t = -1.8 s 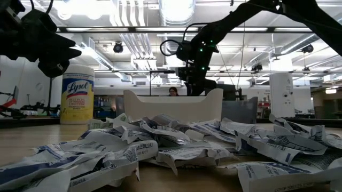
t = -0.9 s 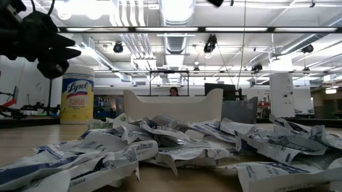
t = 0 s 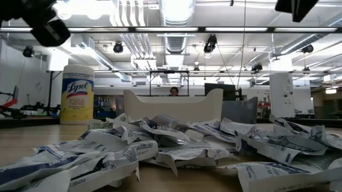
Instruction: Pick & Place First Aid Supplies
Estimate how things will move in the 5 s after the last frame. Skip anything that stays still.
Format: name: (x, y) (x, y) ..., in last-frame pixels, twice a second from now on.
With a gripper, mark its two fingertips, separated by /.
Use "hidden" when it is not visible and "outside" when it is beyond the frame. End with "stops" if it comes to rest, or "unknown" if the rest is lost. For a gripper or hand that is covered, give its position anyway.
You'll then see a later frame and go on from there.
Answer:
robot's left gripper: (58, 8)/outside (92, 2)/outside (108, 21)/(106, 4) (86, 77)/(85, 63) (82, 98)/(81, 86) (91, 95)/(87, 84) (91, 83)/(88, 68) (111, 38)/(115, 17) (83, 87)/(88, 76) (94, 109)/(96, 104) (83, 105)/(82, 102)
robot's right gripper: (303, 16)/(300, 20) (307, 11)/(303, 16) outside/(308, 0) outside outside outside stops

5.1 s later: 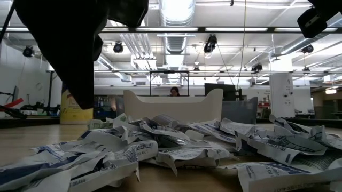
green and white gauze packet: (103, 129) (103, 129) (103, 129) (101, 129) (98, 132) (96, 137) (95, 137) (90, 131) (81, 122) (99, 95) (112, 88)
robot's left gripper: (87, 107)/(87, 105) (84, 120)/(84, 118) (88, 126)/(89, 125) (88, 126)/(89, 125) (91, 126)/(93, 126) (86, 134)/(88, 135) (87, 133)/(89, 134) (87, 130)/(87, 130) (82, 109)/(82, 109) (97, 74)/(97, 74) (111, 69)/(111, 69)

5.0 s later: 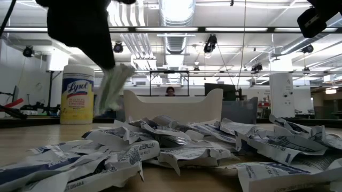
green and white gauze packet: (112, 88) (126, 102) (139, 117) (145, 123) stops
robot's left gripper: (111, 69)/(111, 69) (110, 78)/(110, 78) (122, 16)/(122, 16) (135, 10)/(135, 10) (159, 18)/(159, 18) (168, 34)/(168, 34) (184, 57)/(184, 57) (188, 85)/(188, 85) (184, 97)/(184, 97) (182, 99)/(183, 99) (180, 82)/(185, 80)

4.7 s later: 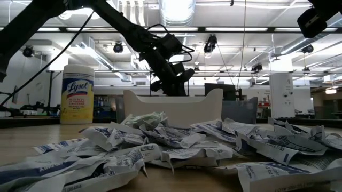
robot's left gripper: (181, 98)/(184, 98) (178, 64)/(182, 59) (157, 23)/(160, 12) (111, 43)/(111, 30) (95, 98)/(93, 90) (92, 105)/(89, 99) (91, 130)/(88, 130) (85, 139)/(82, 141) (82, 139)/(81, 139) (63, 118)/(63, 118) (137, 38)/(137, 38)

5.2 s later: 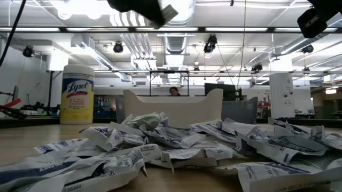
small white wipe packet: (165, 17) (189, 27) (180, 53) (183, 67) (188, 83) hidden hidden hidden hidden hidden hidden
robot's left gripper: (165, 24)/(165, 24) (188, 32)/(188, 32) (178, 56)/(178, 56) (182, 69)/(182, 69) (183, 90)/(183, 90) (181, 105)/(181, 105) (182, 106)/(182, 106) (171, 94)/(174, 93) (148, 49)/(151, 45) (148, 8)/outside (158, 40)/(155, 29)

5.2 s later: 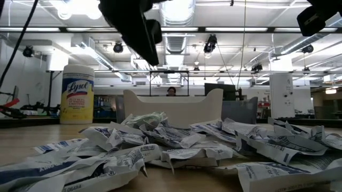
robot's left gripper: (154, 66)/(149, 59) (152, 98)/(145, 95) (145, 107)/(139, 105) (147, 113)/(142, 110) (144, 119)/(139, 116) (144, 122)/(139, 119) (144, 120)/(142, 119) (129, 116)/(129, 116) (120, 115)/(120, 114) (128, 117)/(131, 107) (130, 113)/(142, 100)

